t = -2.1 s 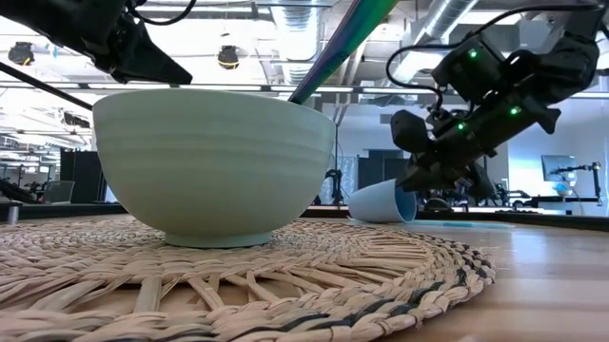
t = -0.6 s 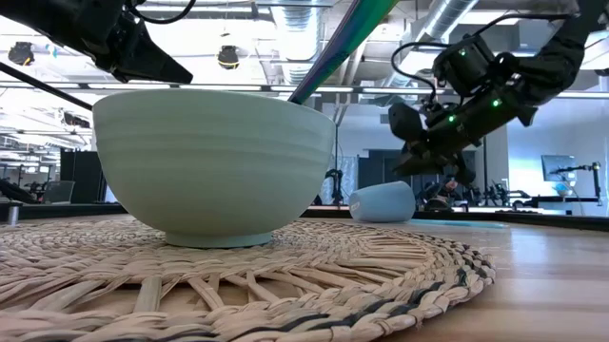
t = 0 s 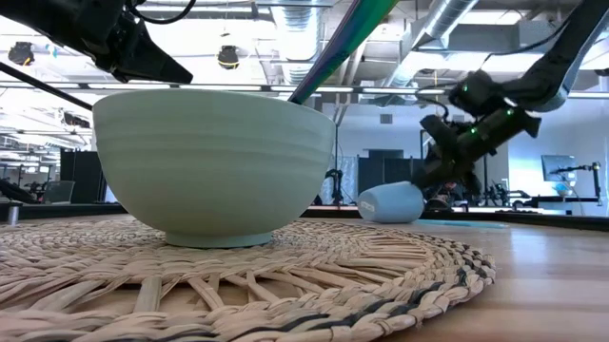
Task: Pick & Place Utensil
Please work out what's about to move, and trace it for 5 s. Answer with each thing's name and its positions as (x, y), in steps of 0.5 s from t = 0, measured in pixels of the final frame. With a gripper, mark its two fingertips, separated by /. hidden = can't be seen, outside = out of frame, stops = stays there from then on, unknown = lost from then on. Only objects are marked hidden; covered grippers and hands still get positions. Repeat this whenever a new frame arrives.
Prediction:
light blue cup: (391, 202) (371, 202) (347, 201) (338, 201) (336, 201) (338, 201) (344, 201) (340, 200) stops
robot's left gripper: (193, 70)/(193, 70) (193, 70)/(193, 70) (193, 69)/(193, 69) (221, 83)/(221, 83) (258, 144)/(259, 142) (299, 171)/(305, 162) (317, 190)/(323, 181) (325, 180)/(325, 180) (327, 179)/(328, 176) (301, 144)/(302, 143) (284, 181)/(285, 181)
robot's right gripper: (408, 181)/(411, 185) (393, 183)/(395, 188) (376, 180)/(378, 185) (361, 169)/(363, 173) (377, 192)/(381, 196) (373, 187)/(377, 190) (374, 186)/(378, 188) (370, 183)/(373, 185) (368, 182)/(371, 184) (357, 160)/(361, 164) (315, 183)/(319, 188)

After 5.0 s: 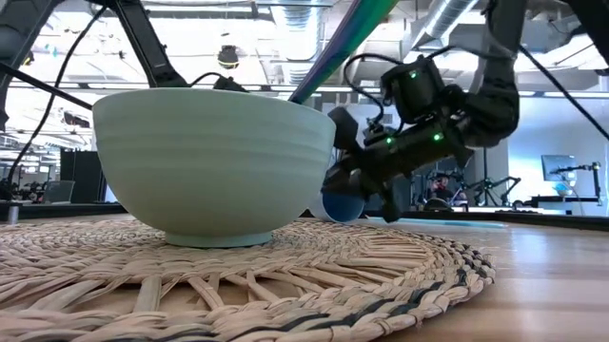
light blue cup: (336, 199) (340, 200) (345, 200) (348, 200) (345, 200) (342, 200) (339, 200) (336, 199) (328, 196) (324, 174) (357, 76)
robot's left gripper: (284, 181)/(285, 181) (296, 142)/(296, 142) (307, 86)/(307, 86) (303, 29)/(303, 29) (303, 27)/(303, 27) (303, 28)/(303, 27) (303, 28)/(303, 27) (303, 27)/(303, 27) (305, 23)/(305, 23) (306, 19)/(306, 19) outside
robot's right gripper: (315, 183)/(319, 188) (314, 185)/(318, 190) (325, 181)/(329, 185) (347, 179)/(351, 181) (341, 201)/(345, 202) (332, 204)/(339, 206) (331, 213)/(349, 214) (308, 190)/(326, 192) (316, 188)/(331, 190) (319, 178)/(319, 178) (363, 64)/(363, 64)

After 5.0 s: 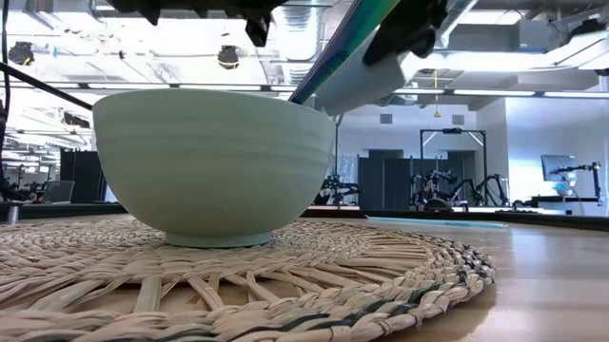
light blue cup: (357, 76) (360, 133) (359, 165) (348, 173) (339, 175) stops
light blue straw: (431, 222) (431, 222) (431, 222) (431, 222) (431, 222) (431, 222) (431, 222) (431, 222) (431, 222) (431, 222) (409, 193)
robot's left gripper: outside (259, 8)/(259, 7) (241, 49)/(241, 49) (235, 69)/(235, 69) (237, 66)/(237, 66) (242, 58)/(242, 58) (250, 42)/(250, 42) (257, 24)/(257, 23) stops
robot's right gripper: (363, 64)/(363, 64) (366, 118)/(366, 119) (372, 151)/(372, 151) (354, 140)/(352, 148) (359, 63)/(355, 79) (418, 2)/(407, 18) (460, 136)/(461, 139) (474, 194)/(481, 192) (467, 219)/(474, 216) (473, 234)/(477, 232) (458, 203)/(458, 203)

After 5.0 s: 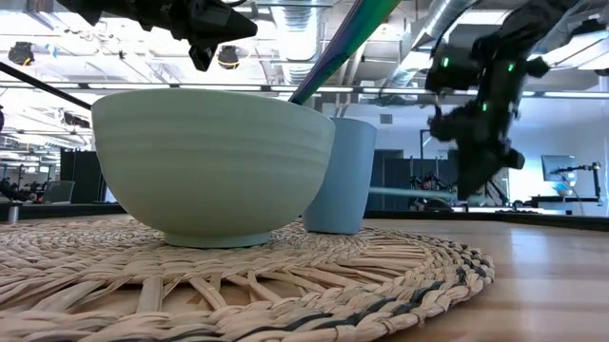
light blue straw: (409, 193) (377, 111) (344, 86) (342, 94) (345, 93) (347, 90) (348, 82) (348, 74) (351, 73) (354, 75) (317, 17)
robot's left gripper: (257, 23)/(257, 23) outside (329, 19)/(329, 19) (318, 47)/(317, 43) (320, 93)/(318, 98) (320, 88)/(319, 92) (320, 90)/(320, 90) (318, 91)/(318, 91) (318, 87)/(318, 87) (308, 95)/(307, 95) outside
robot's right gripper: (458, 203)/(458, 203) (417, 114)/(417, 114) (378, 86)/(378, 86) (375, 93)/(375, 93) (375, 86)/(375, 86) (378, 78)/(378, 78) (368, 64)/(368, 64) (362, 48)/(362, 49) (377, 53)/(379, 65) (386, 36)/(387, 52) outside

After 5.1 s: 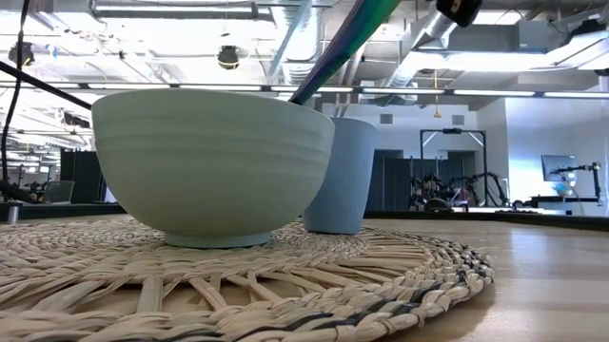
light blue straw: (308, 3) hidden hidden (379, 101) stops
robot's left gripper: outside outside (380, 30)/(380, 30) (376, 68)/(377, 64) outside outside (163, 21)/(157, 14) (158, 65)/(154, 62) (146, 89)/(143, 88) (147, 99)/(145, 98) (145, 120)/(143, 120)
robot's right gripper: outside (416, 8)/(412, 21) (407, 31)/(406, 42) (418, 36)/(416, 48) (423, 38)/(421, 50) (425, 20)/(423, 33) outside/(439, 6) (506, 7)/(494, 19) (512, 50)/(500, 60) (507, 61)/(495, 70) (507, 61)/(495, 71)

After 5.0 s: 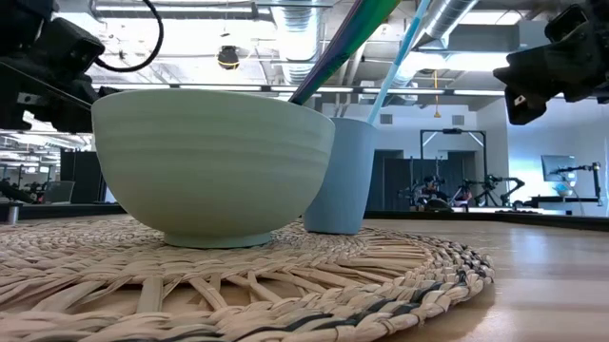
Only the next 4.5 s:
robot's left gripper: (145, 120)/(143, 120) (141, 140)/(139, 140) (141, 146)/(138, 146) (146, 136)/(144, 135) (147, 119)/(145, 118) (123, 71)/(119, 69) (137, 70)/(134, 69) stops

